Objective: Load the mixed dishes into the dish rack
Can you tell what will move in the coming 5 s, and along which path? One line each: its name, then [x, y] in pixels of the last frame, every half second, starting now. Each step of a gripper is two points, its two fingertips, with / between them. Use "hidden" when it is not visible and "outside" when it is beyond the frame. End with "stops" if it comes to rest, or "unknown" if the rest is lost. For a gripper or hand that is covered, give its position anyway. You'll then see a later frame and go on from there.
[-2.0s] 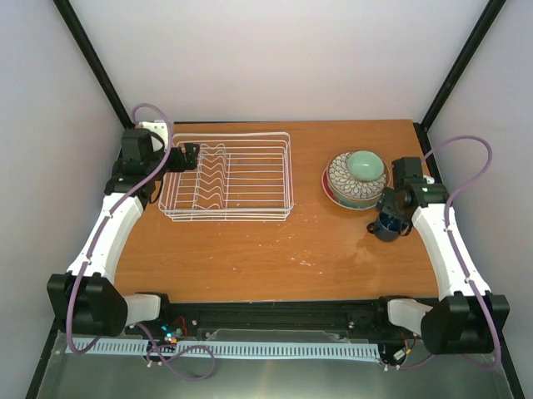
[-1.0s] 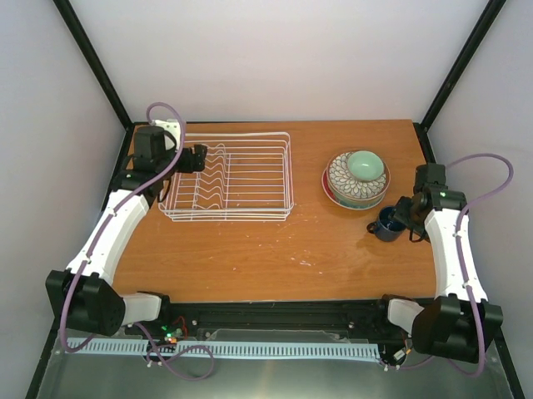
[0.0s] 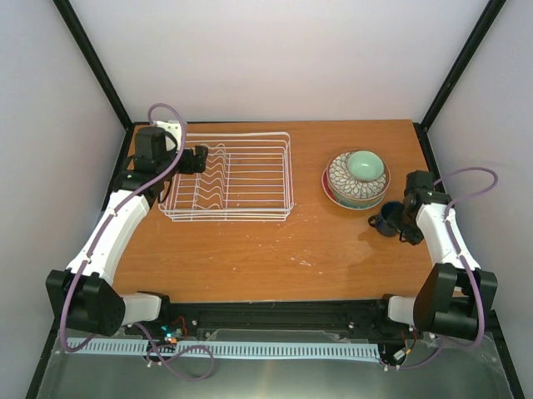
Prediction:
dark blue mug: [389, 219] [390, 215] [390, 214] [389, 215] [389, 202] [363, 184] [288, 180] [278, 157] [274, 159] [268, 157] [263, 154]
robot's left gripper: [179, 149]/[208, 151] [179, 150]/[208, 151] [179, 150]/[207, 152] [177, 150]/[206, 152] [182, 151]/[209, 153] [225, 160]/[237, 164] [250, 188]/[255, 186] [246, 190]/[250, 187] [250, 180]/[251, 178] [250, 177]/[250, 175] [254, 179]/[254, 177]
robot's right gripper: [397, 228]/[410, 237] [399, 224]/[412, 234] [402, 219]/[413, 228] [403, 221]/[406, 224] [408, 217]/[409, 218] [386, 188]/[387, 188] [304, 172]/[305, 172] [295, 154]/[296, 153] [288, 155]/[288, 155] [281, 155]/[281, 154] [272, 150]/[272, 149]

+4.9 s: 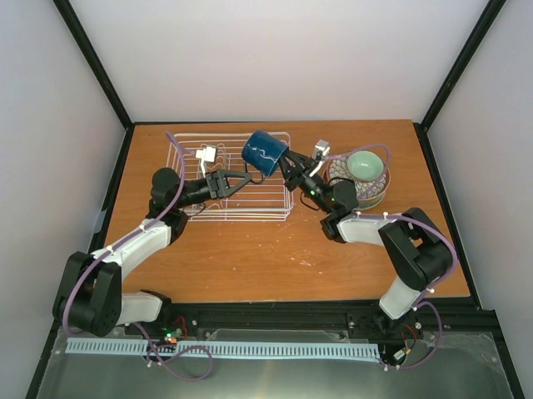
dark blue mug: [264, 154] [260, 154] [253, 146] [256, 163] [262, 168] [265, 163] [268, 159] stops
robot's left gripper: [251, 177]/[251, 176] [255, 178]/[255, 177] [248, 164]/[249, 164] [249, 183]/[252, 183] [250, 182]/[253, 182] [257, 179]/[260, 180] [254, 177]/[265, 179] [246, 172]/[264, 176] [237, 140]/[257, 144] [238, 149]/[258, 155] [241, 152]/[261, 159]
robot's right gripper: [276, 150]/[277, 149] [269, 152]/[270, 152] [282, 146]/[287, 143] [310, 148]/[317, 147] [324, 160]/[332, 159] [326, 161]/[333, 159] [326, 162]/[333, 161] [329, 163]/[338, 162] [368, 157]/[376, 160] [380, 166]/[386, 170] [380, 174]/[385, 178]

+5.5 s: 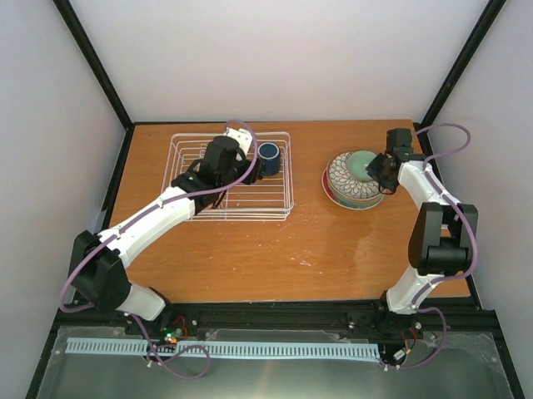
mint green bowl: [365, 165] [355, 160] [344, 155] [332, 149] [295, 158] [266, 168] [262, 166] [259, 164] stops
robot's left gripper: [240, 152]/[260, 159] [240, 152]/[259, 158] [235, 150]/[253, 155] [245, 170]/[254, 173] [254, 173]/[253, 178] [253, 173]/[252, 178] [251, 172]/[251, 175] [248, 170]/[248, 171] [248, 167]/[249, 171] [243, 168]/[247, 173] [241, 168]/[247, 173]
robot's right gripper: [374, 174]/[379, 178] [374, 176]/[374, 177] [364, 180]/[365, 180] [342, 155]/[342, 155] [296, 171]/[296, 172] [270, 179]/[270, 179] [265, 177]/[265, 178] [262, 176]/[262, 176] stops

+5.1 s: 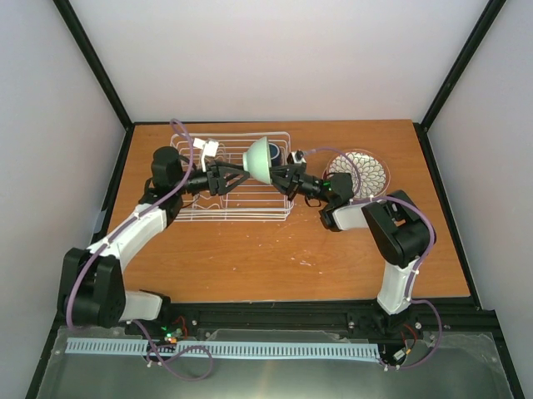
mint green bowl: [258, 160] [255, 161] [250, 170] [249, 170] [248, 166] [248, 164] [247, 162] [247, 159] stops
robot's left gripper: [244, 169]/[248, 174] [242, 169]/[245, 174] [236, 158]/[237, 165] [235, 159]/[236, 167] [235, 163]/[236, 168] [234, 163]/[235, 169] [232, 163]/[233, 167] [233, 167]/[235, 171] [233, 165]/[236, 168] [234, 161]/[237, 165] [235, 160]/[236, 162]
robot's right gripper: [262, 172]/[262, 173] [260, 172]/[259, 173] [253, 184]/[253, 184] [252, 179]/[251, 180] [252, 175]/[252, 176] [251, 174]/[251, 175] [252, 171]/[252, 171] stops

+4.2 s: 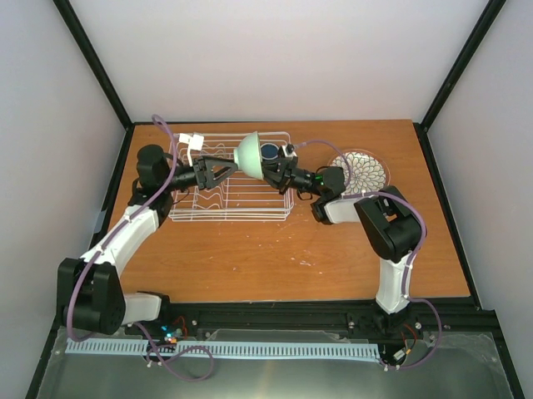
robot's left gripper: [233, 163]/[237, 166] [235, 160]/[237, 164] [235, 159]/[236, 162] [233, 158]/[236, 162] [230, 158]/[235, 162] [233, 154]/[234, 158] [232, 152]/[234, 157] [230, 153]/[234, 159] [232, 157]/[233, 159] stops

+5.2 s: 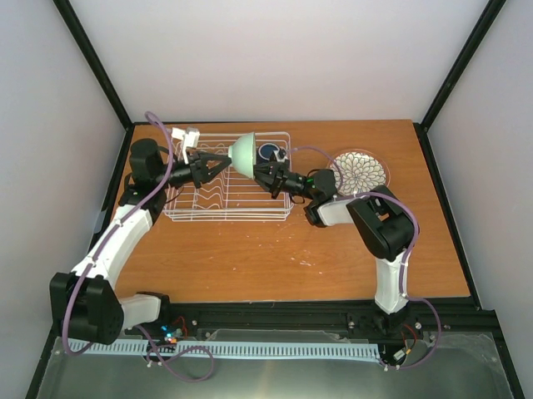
mint green bowl: [243, 155] [246, 170] [255, 161] [259, 173] [264, 181] [266, 177] [268, 173] [259, 166] [249, 167] [244, 172] [244, 169]
robot's left gripper: [230, 159]/[231, 160] [229, 163]/[229, 163] [215, 154]/[221, 157] [213, 156]/[223, 159] [206, 156]/[218, 160] [230, 171]/[235, 182] [230, 172]/[229, 184] [229, 166]/[226, 181] [231, 168]/[228, 182] [233, 166]/[230, 181] [235, 168]/[233, 178]
robot's right gripper: [246, 171]/[245, 172] [252, 181]/[251, 182] [261, 177]/[261, 177] [265, 177]/[266, 177] [302, 153]/[303, 153] [296, 169]/[296, 169] [282, 180]/[281, 180] [263, 179]/[263, 179] [253, 179]/[253, 180] [249, 182]/[249, 183] [248, 180]/[248, 181]

